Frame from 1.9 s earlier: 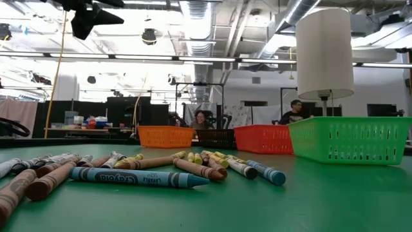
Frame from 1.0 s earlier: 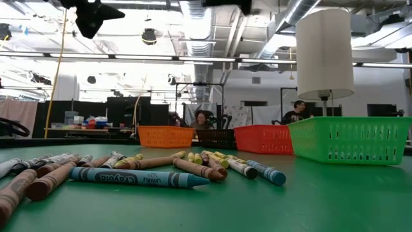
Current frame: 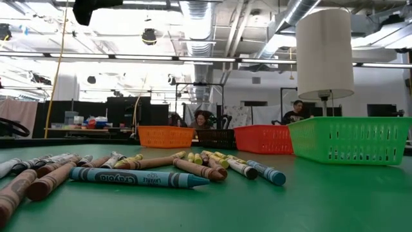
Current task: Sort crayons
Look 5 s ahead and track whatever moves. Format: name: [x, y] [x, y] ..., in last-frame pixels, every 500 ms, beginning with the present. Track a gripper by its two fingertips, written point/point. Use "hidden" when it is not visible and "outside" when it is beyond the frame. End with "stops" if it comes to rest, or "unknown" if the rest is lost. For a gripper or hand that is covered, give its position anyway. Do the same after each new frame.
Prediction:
robot's left gripper: [125, 4]/outside [130, 23]/[132, 10] [137, 33]/[140, 20] [136, 38]/[139, 25] [132, 46]/[138, 35] [138, 55]/[146, 44] [148, 50]/[153, 38] [149, 40]/[151, 24] [146, 46]/[147, 31] stops
robot's right gripper: outside outside [206, 37]/[206, 44] [189, 49]/[189, 54] [208, 23]/[208, 27] [206, 34]/[205, 39] [209, 52]/[211, 58] [223, 63]/[228, 69] [229, 83]/[236, 89] [211, 122]/[218, 124] [208, 131]/[216, 133]

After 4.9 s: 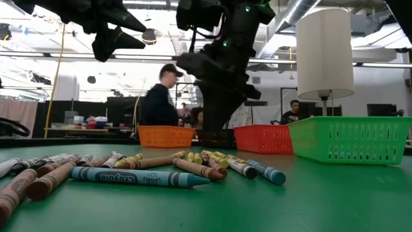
yellow crayon: [211, 155] [211, 155] [211, 155] [217, 153] [207, 106] [250, 73] [265, 100] [258, 110] hidden hidden hidden
yellow crayon: [223, 157] [223, 157] [223, 157] [238, 156] stops
robot's right gripper: [207, 130]/[214, 132] [200, 139]/[214, 140] [210, 157]/[221, 156] [213, 154]/[214, 154] [208, 104]/[208, 104] [246, 72]/[246, 72] [271, 94]/[271, 94] [249, 107]/[249, 107] [251, 118]/[251, 118] [254, 122]/[256, 122] [248, 112]/[252, 113]

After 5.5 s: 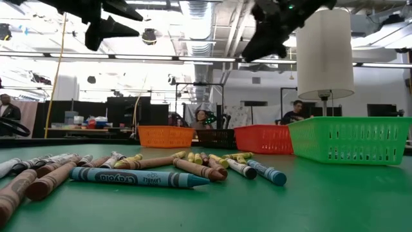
yellow crayon: [238, 156] [238, 156] [238, 156] [238, 156] [238, 156] [239, 156] [241, 156] [242, 124] [246, 93] [258, 97] [269, 111]
robot's left gripper: [140, 33]/[144, 20] [127, 29]/[128, 15] [122, 37]/[122, 24] [122, 40]/[121, 27] [120, 45]/[120, 33] [120, 47]/[120, 35] [120, 49]/[121, 38] [119, 51]/[121, 41] [117, 57]/[120, 46] [115, 62]/[118, 50] [114, 63]/[118, 52]
robot's right gripper: [243, 55]/[245, 59] [253, 53]/[255, 58] [234, 70]/[235, 75] [241, 110]/[237, 111] [245, 143]/[237, 142] [249, 164]/[241, 162] [246, 163]/[245, 163] [224, 90]/[224, 90] [249, 98]/[249, 98] [258, 93]/[258, 93] [269, 112]/[269, 112]

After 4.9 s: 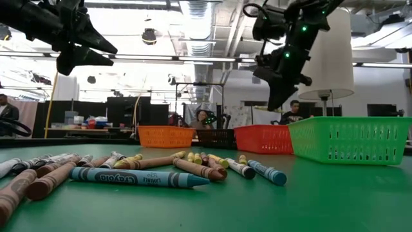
yellow crayon: [243, 160] [243, 160] [243, 160] [243, 160] [243, 160] [243, 160] [243, 160] [241, 160] [238, 160] [235, 150] [230, 124]
white crayon: [239, 168] [239, 168] [239, 168] [239, 168] [239, 168] [239, 168] [239, 168] [234, 168] [221, 167] [215, 166] [212, 166]
brown crayon: [198, 169] [198, 169] [198, 169] [198, 169] [198, 169] [198, 169] [198, 169] [196, 169] [187, 169] [177, 168] [177, 168]
brown crayon: [217, 168] [217, 168] [217, 168] [217, 168] [217, 168] [217, 168] [217, 168] [214, 167] [204, 167] [197, 166] [195, 166]
yellow crayon: [218, 161] [218, 161] [218, 161] [218, 161] [218, 161] [218, 161] [218, 161] [216, 161] [211, 160] [207, 160] [203, 160]
robot's left gripper: [114, 63]/[118, 52] [114, 66]/[117, 56] [114, 66]/[118, 55] [116, 61]/[119, 49] [116, 62]/[119, 50] [115, 63]/[119, 51] [114, 67]/[117, 56] [113, 67]/[116, 57] [112, 69]/[115, 59] stops
robot's right gripper: [270, 110]/[271, 110] [265, 112]/[267, 112] [256, 107]/[259, 108] [219, 71]/[221, 74] [226, 62]/[225, 64] [237, 119]/[233, 118] [237, 126]/[229, 124] [247, 151]/[238, 148] [246, 164]/[236, 161] [243, 162]/[243, 162] [245, 142]/[244, 142]

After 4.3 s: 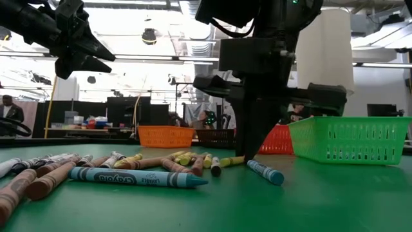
yellow crayon: [236, 160] [232, 134] [228, 108] [253, 87] [262, 109] [264, 124] hidden hidden hidden hidden hidden
robot's right gripper: [243, 163]/[242, 162] [248, 154]/[248, 153] [228, 108]/[228, 108] [253, 87]/[253, 87] [262, 110]/[262, 110] [264, 124]/[264, 124] [266, 127]/[268, 127] [219, 99]/[221, 100] [184, 40]/[183, 42] [162, 50]/[161, 51] [168, 108]/[163, 107]

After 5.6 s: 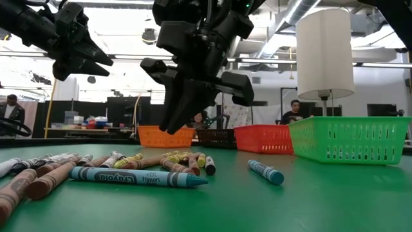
yellow crayon: [167, 156] [167, 156] [159, 156] [156, 156] [156, 156] [170, 146] [190, 127] [213, 101] [238, 81] [257, 90] [277, 99]
robot's right gripper: [168, 131]/[162, 128] [173, 138]/[166, 135] [169, 157]/[162, 153] [174, 165]/[169, 163] [172, 164]/[172, 164] [178, 145]/[178, 145] [190, 122]/[190, 122] [217, 98]/[217, 98] [258, 74]/[258, 74] [292, 68]/[293, 67] [279, 91]/[280, 91]

